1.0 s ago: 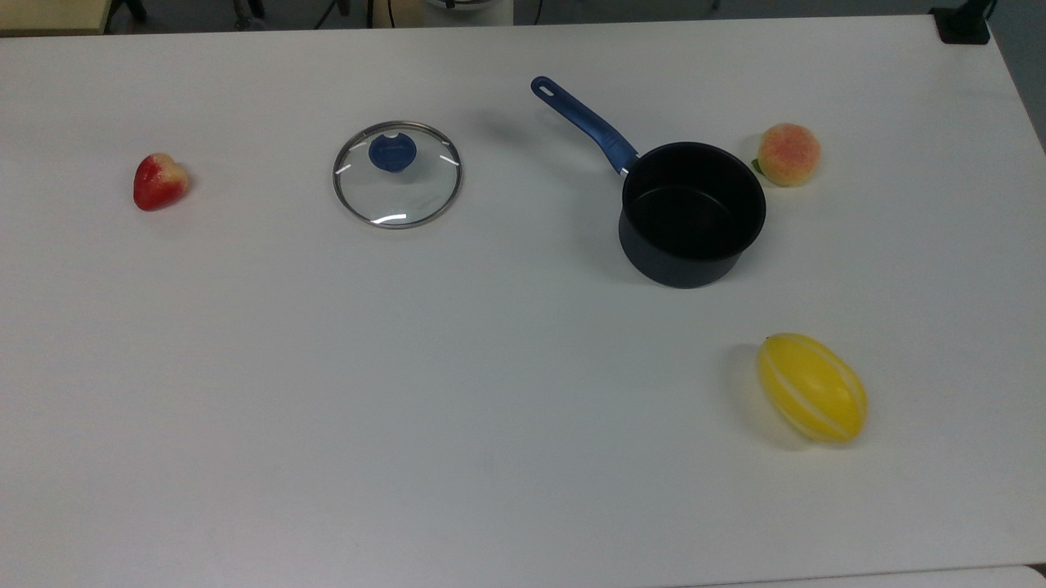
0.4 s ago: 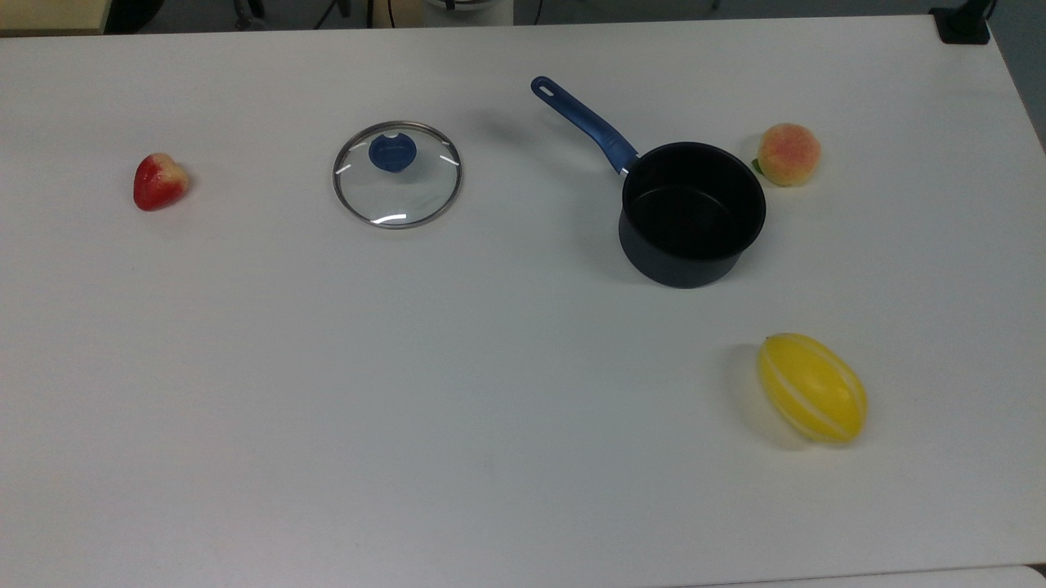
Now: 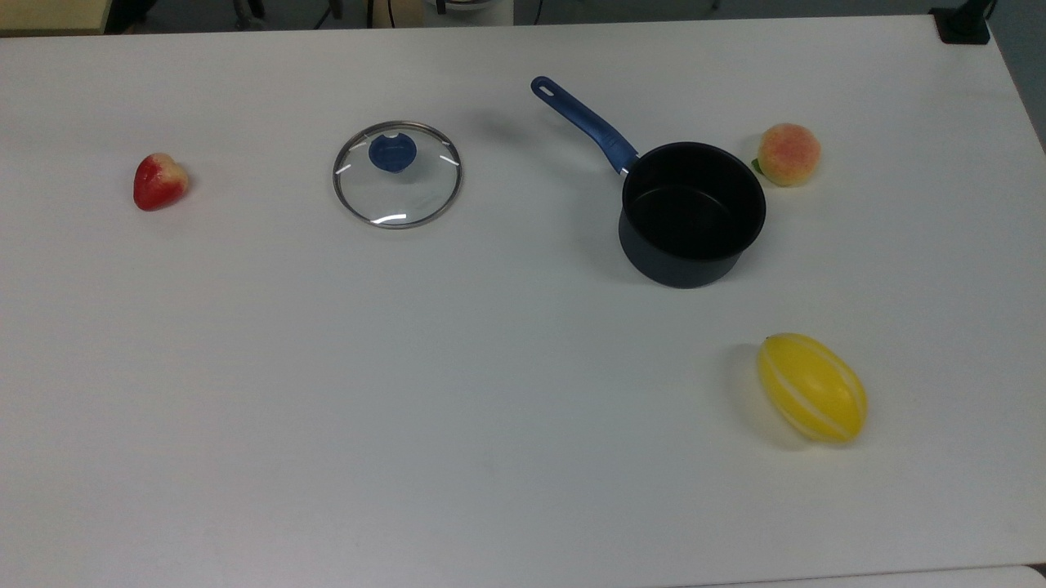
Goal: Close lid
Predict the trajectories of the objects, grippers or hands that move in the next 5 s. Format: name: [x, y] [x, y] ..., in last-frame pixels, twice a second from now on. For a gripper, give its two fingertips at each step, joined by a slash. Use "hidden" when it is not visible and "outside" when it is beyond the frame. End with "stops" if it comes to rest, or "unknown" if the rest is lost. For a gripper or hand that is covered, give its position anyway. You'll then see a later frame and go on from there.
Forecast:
glass lid with blue knob: [397, 173] [397, 173] [397, 173] [397, 173] [397, 173] [397, 173] [400, 171] [403, 166] [450, 143] [552, 115] [632, 141]
gripper: [344, 8]/[438, 5] [365, 38]/[450, 35] [373, 71]/[448, 69] [379, 119]/[449, 116] [360, 142]/[429, 141] [361, 153]/[428, 151] [374, 162]/[417, 160] [372, 157]/[414, 155] [409, 133]/[456, 129] [513, 99]/[563, 95] [603, 122]/[651, 115]

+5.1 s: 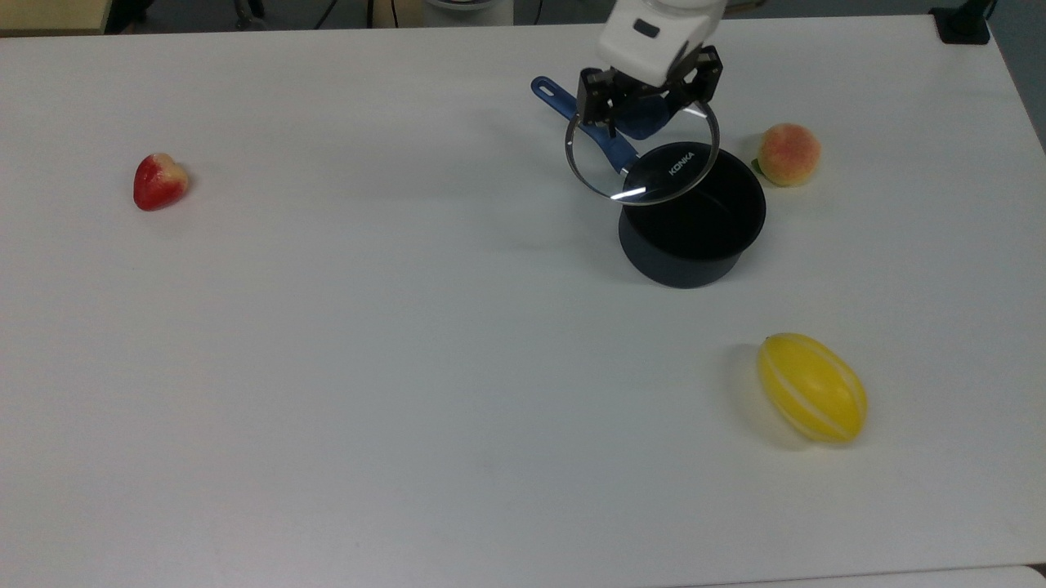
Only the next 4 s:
glass lid with blue knob: [642, 145] [676, 164] [688, 177] [693, 193] stops
gripper: [608, 128]/[656, 121] [653, 156]/[694, 145] [665, 171]/[703, 159] [671, 191]/[707, 178] [677, 194]/[712, 180] [679, 193]/[716, 179] [668, 177]/[728, 158] [587, 52]/[668, 46] outside

